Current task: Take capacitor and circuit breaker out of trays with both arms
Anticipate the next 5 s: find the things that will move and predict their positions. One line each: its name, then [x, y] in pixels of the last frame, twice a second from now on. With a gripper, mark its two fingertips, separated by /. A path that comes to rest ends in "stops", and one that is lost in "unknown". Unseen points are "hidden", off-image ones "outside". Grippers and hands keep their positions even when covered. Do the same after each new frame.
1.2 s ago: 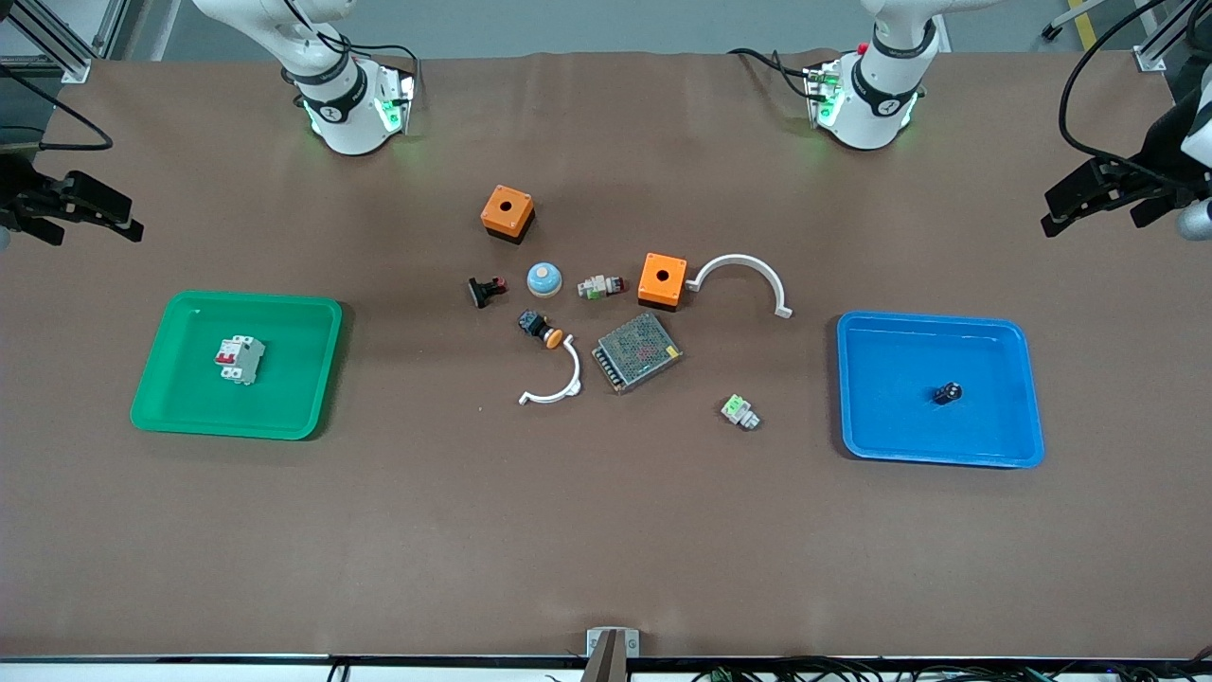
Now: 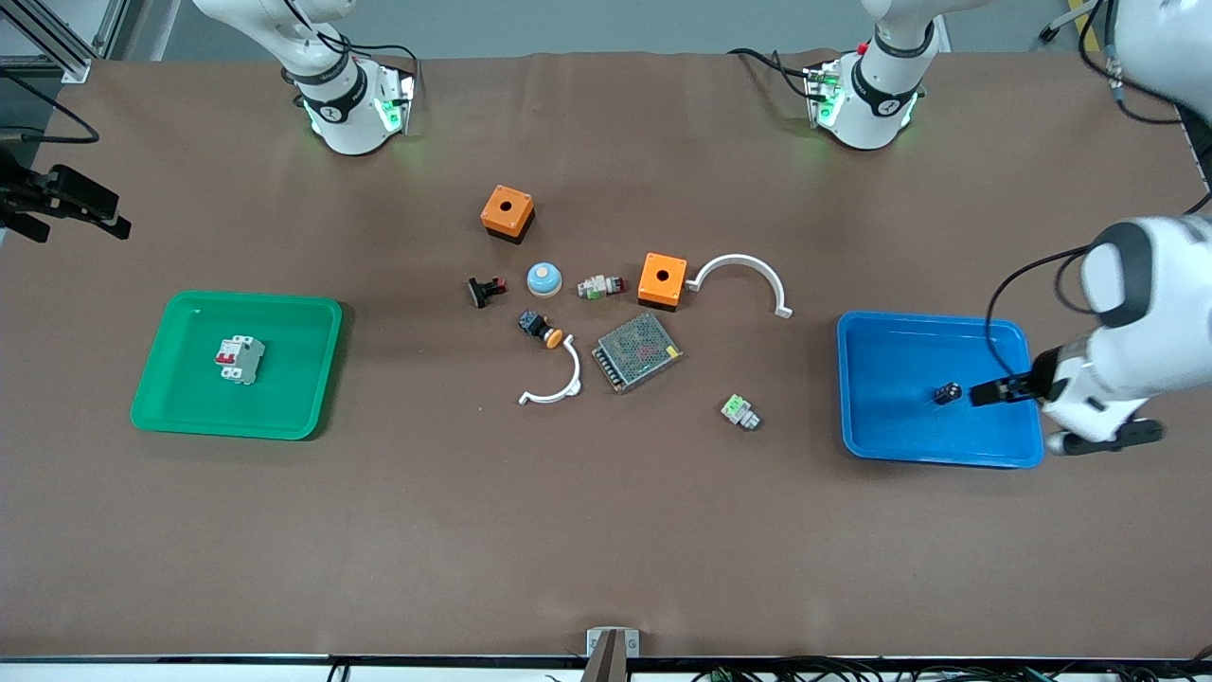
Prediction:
white and red circuit breaker: [239, 358] [239, 358] [239, 358] [239, 358] [248, 359] [300, 362] [352, 366] [429, 368] [480, 368] [498, 370] [500, 371]
small black capacitor: [947, 392] [947, 392] [947, 392] [947, 392] [939, 390] [895, 380] [850, 370] [779, 351] [739, 340] [731, 336] [731, 333]
robot's left gripper: [972, 401]/[1028, 391] [943, 399]/[995, 392] [926, 400]/[971, 394] [926, 403]/[948, 400] [927, 403]/[945, 400] [926, 404]/[944, 402] [871, 379]/[889, 373] [774, 348]/[791, 339] [738, 330]/[753, 321] [725, 345]/[739, 336] [725, 358]/[752, 342]
robot's right gripper: [52, 237]/[127, 234] [83, 326]/[148, 329] [137, 358]/[190, 365] [187, 359]/[236, 365] [215, 356]/[258, 362] [232, 358]/[251, 360] [311, 361]/[332, 362] [434, 361]/[455, 362] [480, 357]/[500, 360] [490, 362]/[510, 365] [491, 371]/[515, 374]

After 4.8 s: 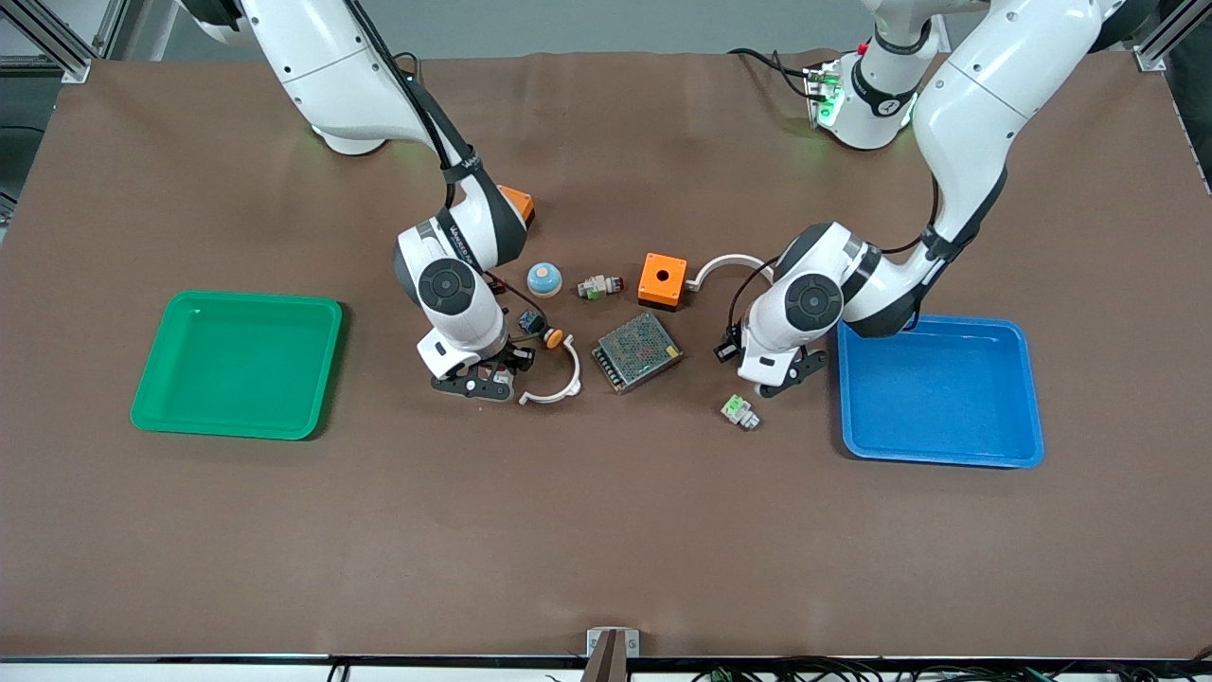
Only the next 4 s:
robot's left gripper: [728, 351]/[746, 340] [735, 390]/[778, 366] [827, 405]/[883, 376] [994, 356]/[1069, 334] [1083, 294]/[1171, 279] [1111, 240]/[1200, 229] [1079, 221]/[1164, 214] [1023, 217]/[1106, 217] [1017, 218]/[1100, 218]
robot's right gripper: [493, 367]/[513, 370] [472, 377]/[517, 384] [339, 388]/[398, 392] [160, 358]/[224, 359] [89, 349]/[159, 351] [84, 332]/[154, 335] [74, 284]/[145, 287] [61, 264]/[133, 266] [55, 249]/[128, 250]

